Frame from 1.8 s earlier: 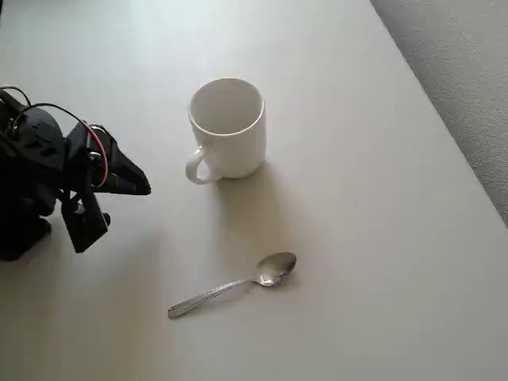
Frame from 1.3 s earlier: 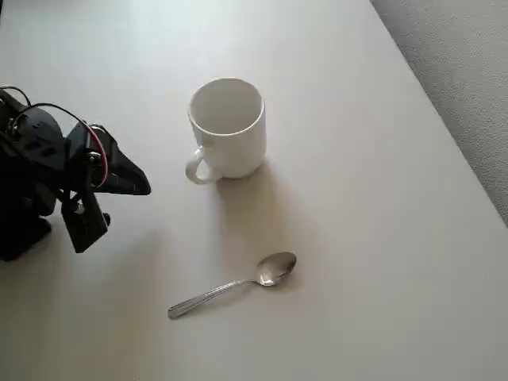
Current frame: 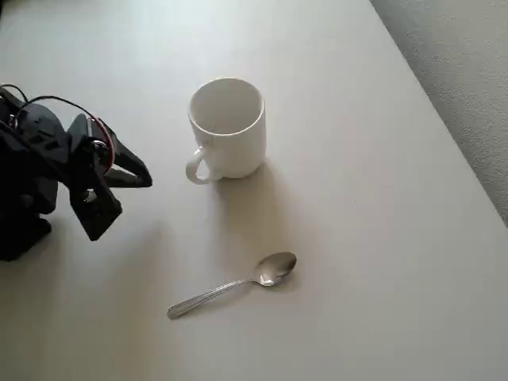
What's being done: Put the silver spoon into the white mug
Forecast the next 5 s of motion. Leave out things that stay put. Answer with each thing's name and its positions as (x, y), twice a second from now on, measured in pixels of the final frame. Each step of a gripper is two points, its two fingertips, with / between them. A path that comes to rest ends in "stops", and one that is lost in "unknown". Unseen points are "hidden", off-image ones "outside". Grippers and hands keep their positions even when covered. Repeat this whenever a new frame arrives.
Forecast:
silver spoon: (235, 285) (235, 285) (235, 285) (235, 285) (235, 285) (235, 285) (227, 281) (230, 285) (230, 273) (228, 221) (218, 158)
gripper: (153, 186)/(153, 186) (154, 170)/(162, 158) (212, 227)/(242, 247) (208, 261)/(235, 289) (221, 273)/(248, 302) (227, 281)/(250, 307) (226, 283)/(228, 286) (230, 286)/(232, 289) (237, 275)/(240, 278) (235, 248)/(238, 251) (226, 162)/(229, 163)

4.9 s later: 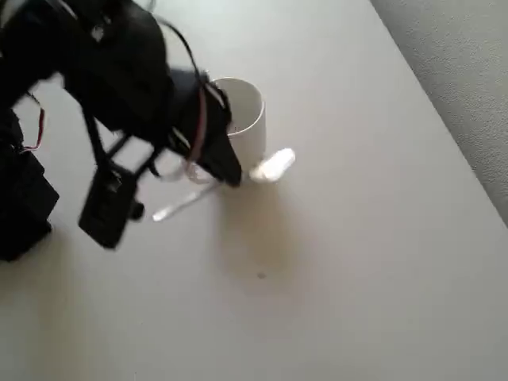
silver spoon: (227, 183) (197, 109) (196, 123) (209, 136) (218, 140) stops
gripper: (232, 187)/(235, 189) (201, 108)/(204, 108) (197, 125)/(201, 125) (201, 124)/(228, 123) (112, 39)/(113, 37) (146, 136)/(146, 136) (149, 193)/(149, 193) (149, 192)/(149, 192) (148, 187)/(148, 187) stops

